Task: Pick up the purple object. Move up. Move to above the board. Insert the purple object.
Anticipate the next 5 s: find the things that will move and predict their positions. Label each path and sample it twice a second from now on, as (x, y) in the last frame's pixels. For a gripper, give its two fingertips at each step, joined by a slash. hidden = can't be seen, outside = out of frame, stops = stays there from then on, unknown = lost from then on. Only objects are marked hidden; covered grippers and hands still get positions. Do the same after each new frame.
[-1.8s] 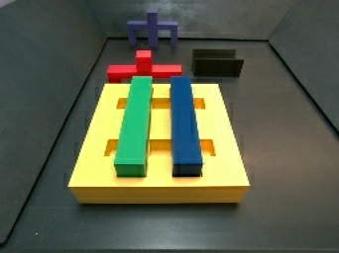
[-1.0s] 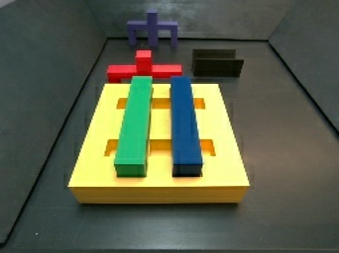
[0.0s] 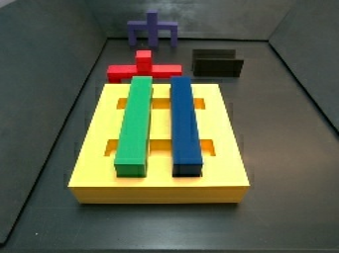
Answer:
robot gripper: outside outside outside (138, 12)/(167, 13) (138, 14)/(167, 15) (138, 16)/(167, 17) (137, 16)/(166, 17) (137, 16)/(165, 17) (143, 16)/(160, 17) (146, 16)/(158, 16) (146, 15)/(158, 16)

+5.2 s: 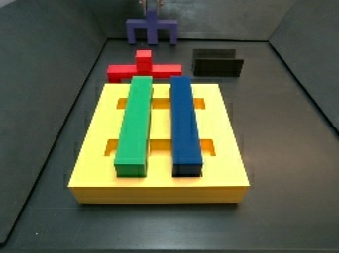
purple three-legged block: (152, 26) (152, 18) (151, 9) hidden hidden hidden hidden (159, 3) (164, 37) (162, 63) (158, 84)
robot gripper: (145, 15)/(158, 15) outside outside outside outside outside outside outside (146, 17)/(184, 18) (143, 37)/(181, 38) (140, 62)/(176, 63)

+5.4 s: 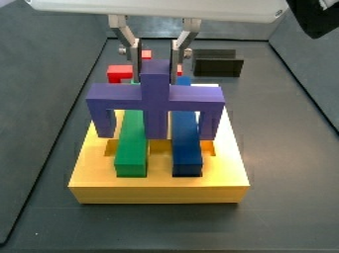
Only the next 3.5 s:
purple three-legged block: (156, 101) (156, 108) (156, 115) (156, 120) (157, 121) (158, 123) (158, 131) (158, 135)
robot gripper: (137, 82)/(173, 83) (138, 90)/(173, 92) (140, 99)/(174, 100) (140, 105)/(174, 106) (140, 107)/(173, 108) (141, 109)/(175, 110) (141, 116)/(173, 118) (142, 121)/(174, 123)

